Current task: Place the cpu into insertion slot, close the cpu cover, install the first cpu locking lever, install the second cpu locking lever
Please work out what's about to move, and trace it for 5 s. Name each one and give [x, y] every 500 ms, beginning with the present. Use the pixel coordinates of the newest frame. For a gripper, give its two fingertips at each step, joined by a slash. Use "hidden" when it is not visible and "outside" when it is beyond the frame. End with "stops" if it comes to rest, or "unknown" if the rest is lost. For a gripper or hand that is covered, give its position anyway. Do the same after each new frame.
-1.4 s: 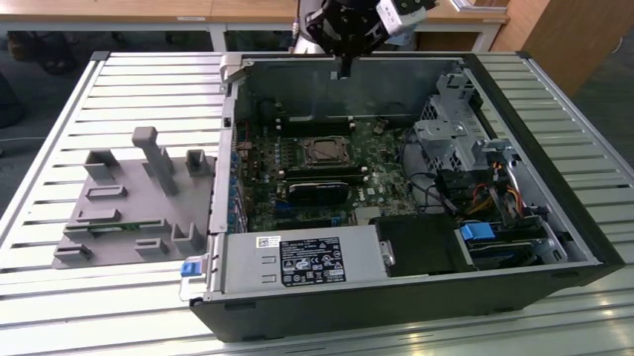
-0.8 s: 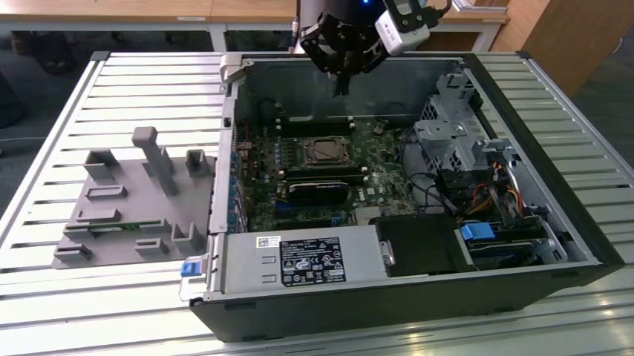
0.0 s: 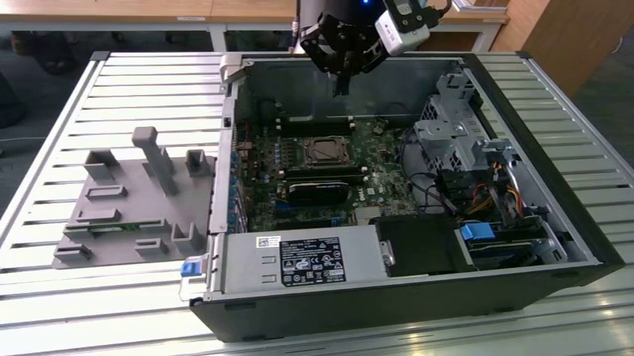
gripper: [343, 114]/[337, 114] [340, 115]/[340, 115] [340, 119]/[340, 119] [339, 120]/[339, 120] [339, 123]/[339, 123] [339, 124]/[339, 124] [339, 127]/[339, 127] [339, 132]/[339, 132] [339, 135]/[339, 135] [338, 139]/[338, 139] [339, 143]/[339, 143]

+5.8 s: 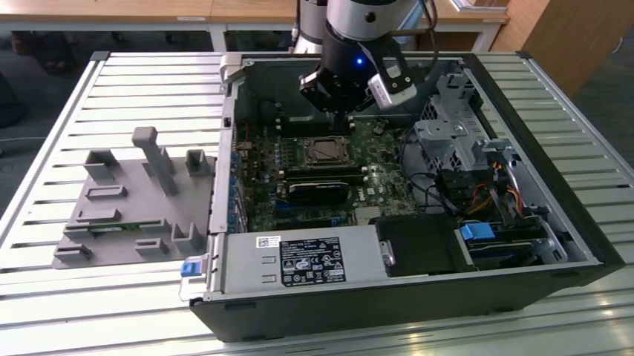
gripper: [339, 146]/[338, 146] [338, 150]/[338, 150] [338, 151]/[338, 151] [338, 153]/[338, 153] [337, 157]/[337, 157] [337, 158]/[337, 158] [337, 160]/[336, 160] [337, 163]/[336, 163] [336, 166]/[336, 166] stops

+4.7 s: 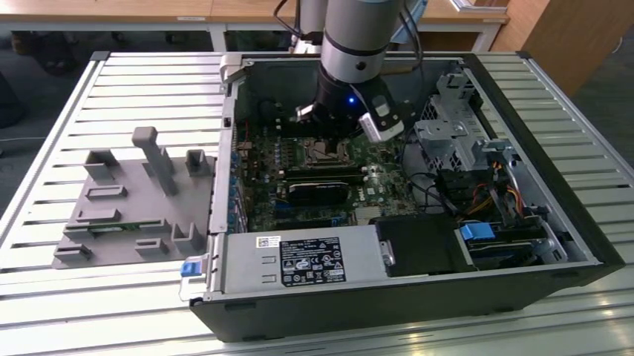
gripper: [335, 169]/[334, 169] [334, 171]/[334, 171] [333, 172]/[333, 172] [326, 174]/[326, 174] [325, 176]/[325, 176] [323, 177]/[323, 177] [322, 178]/[321, 178] [321, 180]/[321, 180] stops

